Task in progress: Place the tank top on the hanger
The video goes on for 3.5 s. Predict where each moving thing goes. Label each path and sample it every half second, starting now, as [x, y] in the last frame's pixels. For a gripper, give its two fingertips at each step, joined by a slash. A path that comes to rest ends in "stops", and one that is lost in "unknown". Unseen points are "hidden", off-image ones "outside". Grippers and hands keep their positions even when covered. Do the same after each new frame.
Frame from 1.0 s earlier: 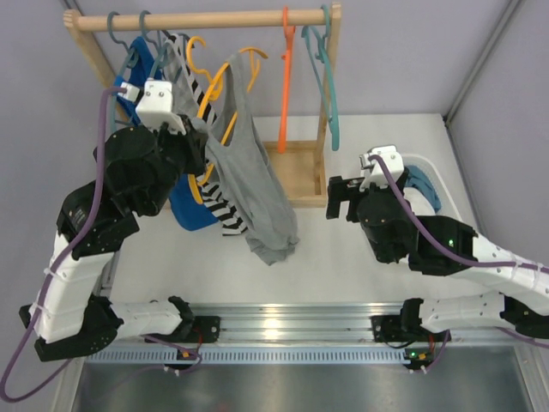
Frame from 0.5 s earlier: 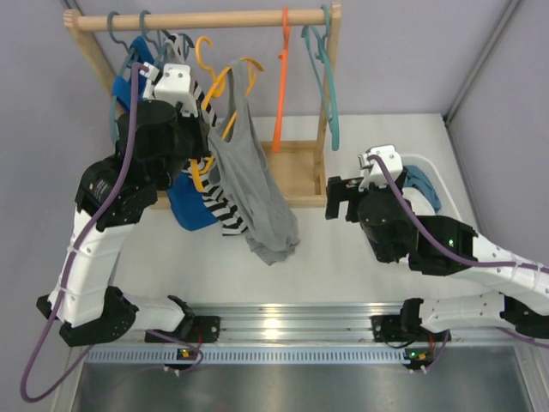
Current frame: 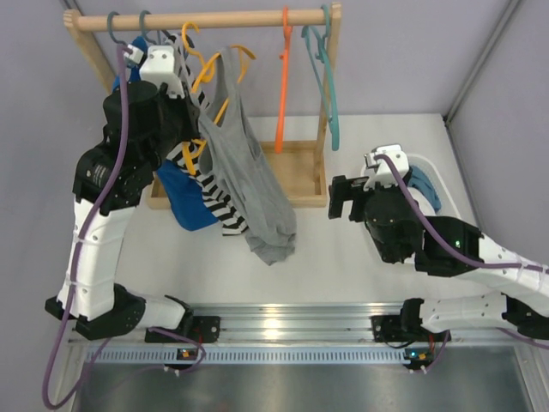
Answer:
yellow hanger: [212, 94] [202, 78] [204, 73] [205, 75] [201, 77] [193, 76] stops
gray tank top: [247, 170] [241, 162] [241, 161] [241, 162] [240, 163] [234, 157] stops
robot's left gripper: [191, 109]/[195, 109] [180, 92]/[184, 92] [182, 84]/[186, 84] [191, 94]/[195, 94] [175, 95]/[193, 95] [166, 79]/[187, 80] [237, 124]/[253, 128] [253, 215]/[267, 219]
robot's right gripper: [331, 185]/[372, 178] [331, 186]/[373, 179] [331, 185]/[372, 178] [331, 185]/[372, 178] [325, 188]/[366, 180] [317, 198]/[356, 187] [311, 209]/[348, 198] [309, 232]/[343, 223]

